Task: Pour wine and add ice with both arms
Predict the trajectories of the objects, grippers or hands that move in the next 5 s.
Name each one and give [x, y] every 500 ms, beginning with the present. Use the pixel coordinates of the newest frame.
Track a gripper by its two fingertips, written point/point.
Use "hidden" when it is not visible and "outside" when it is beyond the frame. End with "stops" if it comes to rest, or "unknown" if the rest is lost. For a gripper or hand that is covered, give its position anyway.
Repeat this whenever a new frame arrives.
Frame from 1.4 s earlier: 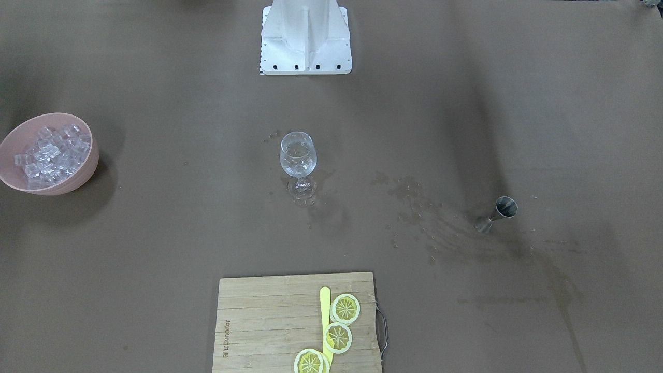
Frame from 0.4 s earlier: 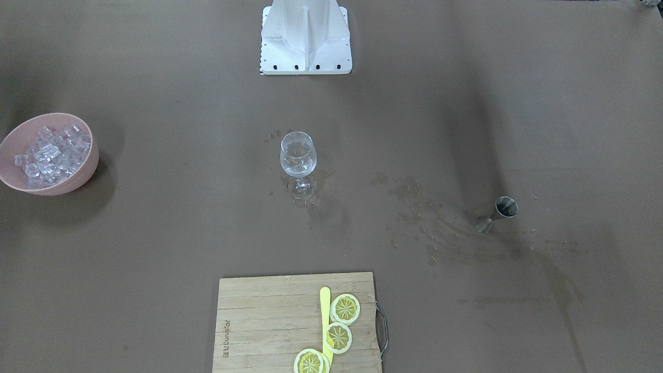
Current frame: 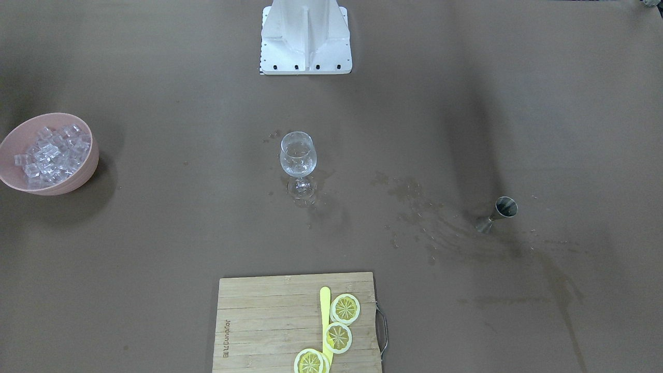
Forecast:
robot's left gripper: outside outside outside outside outside outside outside outside outside/[624, 127] [573, 133]/[534, 138] [540, 143]/[502, 147]

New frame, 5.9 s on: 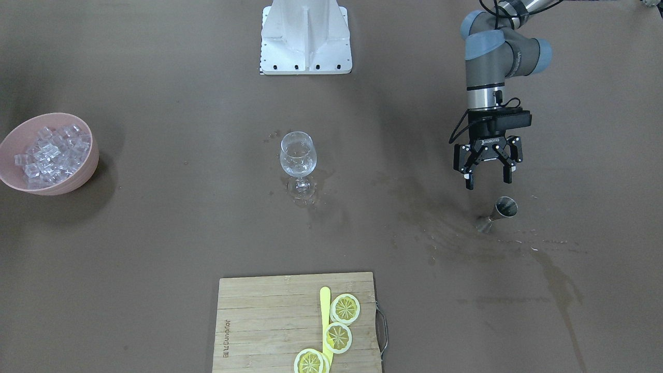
steel jigger: [497, 214] [497, 214] [497, 214] [497, 214] [497, 214] [497, 214] [498, 215] [499, 215] [500, 215] [497, 209] [491, 199]
robot's left gripper: [506, 184]/[471, 190] [503, 199]/[469, 204] [502, 202]/[469, 206] [507, 205]/[473, 210] [513, 215]/[479, 221] [513, 219]/[481, 225] [508, 225]/[480, 230] [505, 228]/[482, 232] [505, 230]/[490, 233] [504, 230]/[496, 231] [496, 220]/[488, 220]

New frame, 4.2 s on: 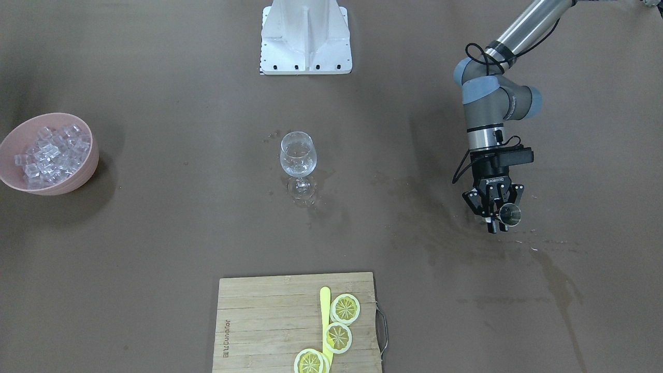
steel jigger: [500, 216] [495, 206] [489, 196] [477, 186] [454, 177] [432, 168] [399, 154] [365, 138] [330, 123] [323, 118] [320, 118]
robot's left gripper: [504, 231]/[493, 233] [502, 228]/[495, 229] [492, 215]/[484, 215] [471, 203]/[462, 202] [447, 198]/[437, 196] [426, 192]/[416, 190] [386, 177]/[376, 172] [344, 156]/[336, 149] [321, 140]/[314, 133] stops

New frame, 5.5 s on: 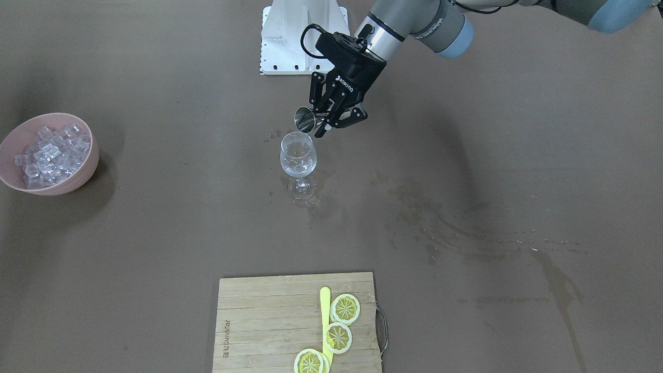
steel jigger: [317, 120] [316, 115] [317, 111] [320, 108] [321, 104] [320, 98] [331, 104] [346, 113] [361, 122] [426, 145] [497, 169]
robot's left gripper: [317, 137]/[312, 131] [321, 130]/[315, 124] [320, 127]/[314, 121] [328, 126]/[323, 120] [334, 122]/[329, 116] [332, 115]/[327, 109] [341, 113]/[337, 108] [340, 116]/[335, 110] [368, 137]/[361, 132] [420, 174]/[410, 170] [502, 194]/[491, 190]

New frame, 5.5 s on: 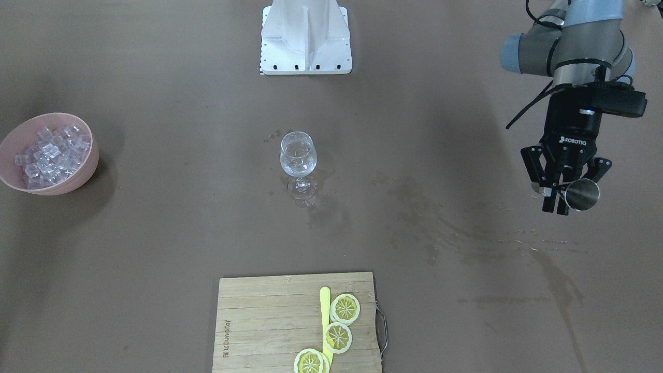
steel jigger: [567, 193] [569, 203] [571, 212] [563, 217] [555, 221] [552, 227] [549, 234] [548, 236] [547, 235] [553, 234] [564, 233]
robot's left gripper: [559, 215]/[548, 213] [578, 235]/[568, 234] [573, 236]/[564, 236] [564, 235]/[555, 235] [550, 238]/[541, 237] [543, 243]/[534, 243] [545, 245]/[537, 244] [543, 244]/[535, 243] [538, 243]/[531, 242] [539, 242]/[531, 241] [551, 245]/[543, 245]

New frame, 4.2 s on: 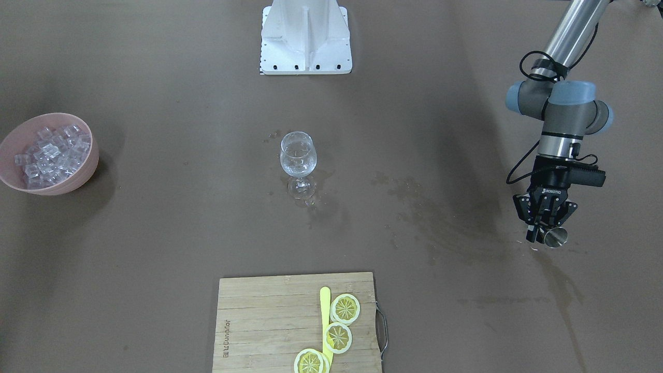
steel jigger: [546, 234] [557, 233] [568, 232] [575, 233] [580, 235] [583, 237] [574, 239] [568, 240] [563, 240] [559, 239] [552, 237]
robot's left gripper: [538, 242]/[530, 241] [541, 243]/[533, 242] [558, 246]/[550, 245] [579, 247]/[571, 247] [593, 249]/[584, 250] [582, 254]/[574, 256] [572, 256]/[565, 257] [569, 256]/[562, 257] [559, 254]/[551, 255] stops

